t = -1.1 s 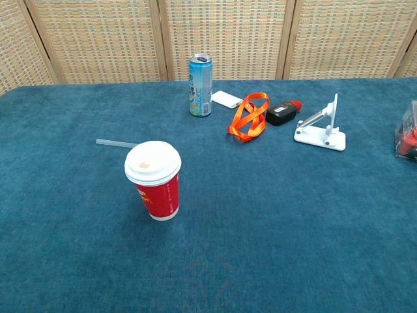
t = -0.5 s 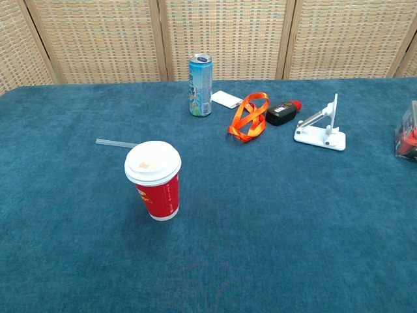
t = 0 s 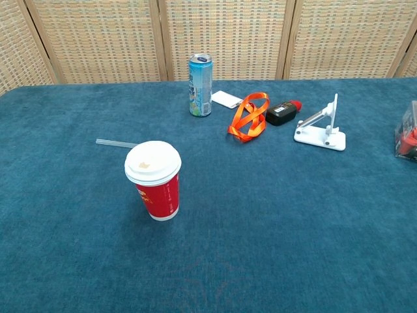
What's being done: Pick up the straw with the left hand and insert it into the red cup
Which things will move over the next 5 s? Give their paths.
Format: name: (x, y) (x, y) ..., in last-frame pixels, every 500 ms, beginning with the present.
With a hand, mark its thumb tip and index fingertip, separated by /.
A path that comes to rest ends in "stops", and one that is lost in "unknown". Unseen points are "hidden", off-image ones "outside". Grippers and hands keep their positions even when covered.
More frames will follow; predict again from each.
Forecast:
translucent plastic straw: (131, 145) (131, 145) (131, 145) (131, 145) (131, 145) (131, 145) (131, 145) (128, 132) (124, 70) (138, 35) (145, 53)
left robot hand: outside (46, 91)/(62, 69) (104, 113)/(116, 97) (126, 134)/(135, 122) (133, 145)/(141, 136) (138, 152)/(143, 143) (139, 152)/(143, 145) (135, 134)/(137, 130) (128, 69)/(132, 65) (142, 22)/(143, 13) (147, 44)/(149, 35)

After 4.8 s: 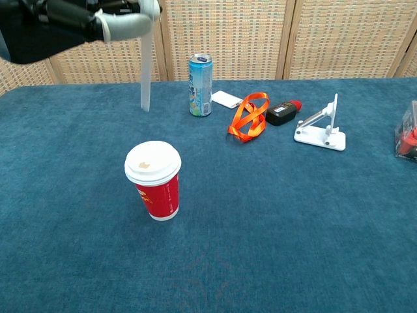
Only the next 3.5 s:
translucent plastic straw: (147, 38) (143, 70) (142, 85) (145, 96) (147, 108) (147, 128) (144, 164) (145, 171)
left robot hand: (149, 23)/(151, 13) (144, 69)/(147, 60) (144, 86)/(147, 77) (146, 96)/(149, 87) (148, 106)/(151, 97) (148, 122)/(151, 113) (142, 142)/(162, 70) (69, 110)/(74, 11)

